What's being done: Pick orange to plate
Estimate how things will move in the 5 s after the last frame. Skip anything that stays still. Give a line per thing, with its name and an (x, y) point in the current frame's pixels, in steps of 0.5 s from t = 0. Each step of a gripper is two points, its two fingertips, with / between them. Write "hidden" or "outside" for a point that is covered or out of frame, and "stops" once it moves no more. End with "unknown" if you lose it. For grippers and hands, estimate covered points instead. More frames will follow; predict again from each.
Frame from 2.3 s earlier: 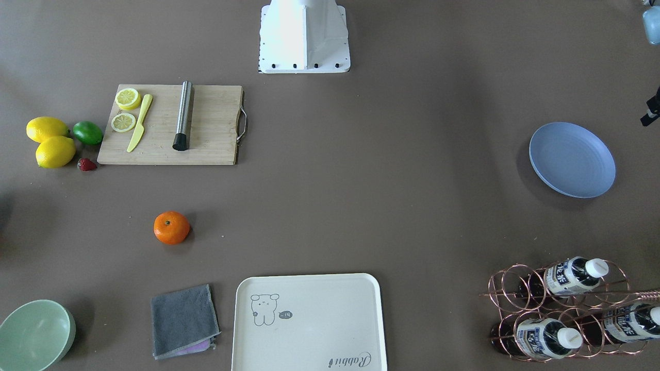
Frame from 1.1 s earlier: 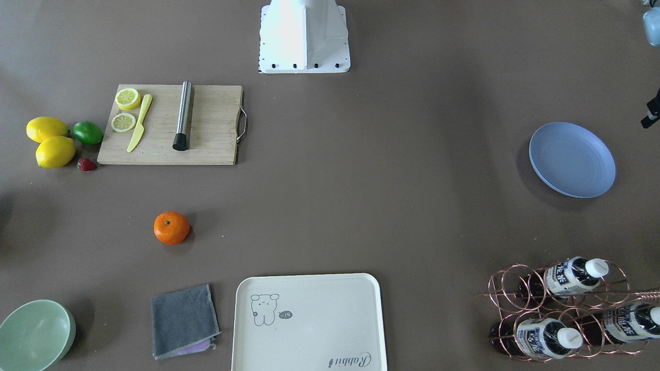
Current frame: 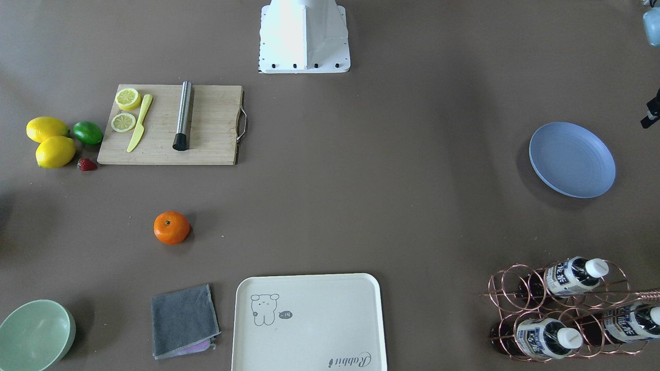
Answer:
blue plate: (572, 160) (572, 160) (572, 160) (572, 160) (572, 160) (567, 160) (541, 164) (514, 168) (431, 163) (344, 157) (310, 156)
robot's left gripper: outside/(645, 126) outside/(645, 127) outside/(642, 130) (655, 163)/(621, 159) (637, 178)/(605, 174) (622, 179)/(611, 178) (608, 177)/(607, 177) (565, 167)/(564, 167) (449, 150)/(448, 150) (365, 146)/(364, 146) (349, 147)/(348, 147)
robot's right gripper: outside outside outside outside outside outside outside outside (11, 155)/outside (117, 171)/(73, 182) (175, 196)/(134, 205)

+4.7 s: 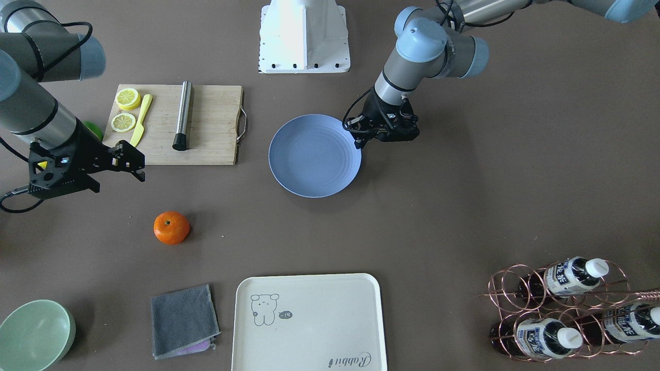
orange: (171, 228) (171, 228) (172, 228) (174, 229) (205, 204) (255, 163) (280, 153) (298, 148) stops
robot's left gripper: (359, 146)/(358, 146) (346, 146)/(345, 146) (354, 145)/(335, 145) (361, 143)/(330, 143) (361, 142)/(330, 143) (375, 149)/(344, 150) (396, 158)/(364, 157) (398, 159)/(366, 158) (397, 159)/(365, 158) (397, 159)/(365, 158) (426, 150)/(391, 150)
robot's right gripper: (142, 179)/(100, 189) (182, 206)/(142, 215) (188, 228)/(149, 238) (192, 227)/(160, 235) (203, 219)/(172, 227) (269, 166)/(240, 172) (308, 145)/(280, 149) (314, 151)/(286, 154) (312, 155)/(283, 157) (311, 156)/(276, 159) (221, 160)/(182, 165)

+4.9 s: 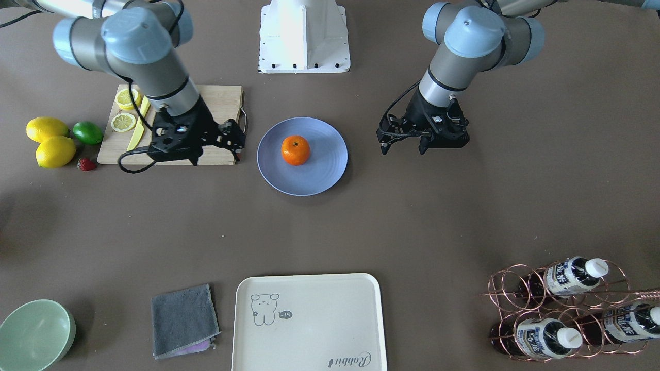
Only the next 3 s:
robot's left gripper: (421, 152)/(386, 151) (504, 147)/(465, 145) (617, 139)/(576, 134) (648, 130)/(607, 126) (655, 130)/(615, 128) stops
robot's right gripper: (237, 160)/(198, 164) (66, 156)/(21, 166) outside outside outside outside outside

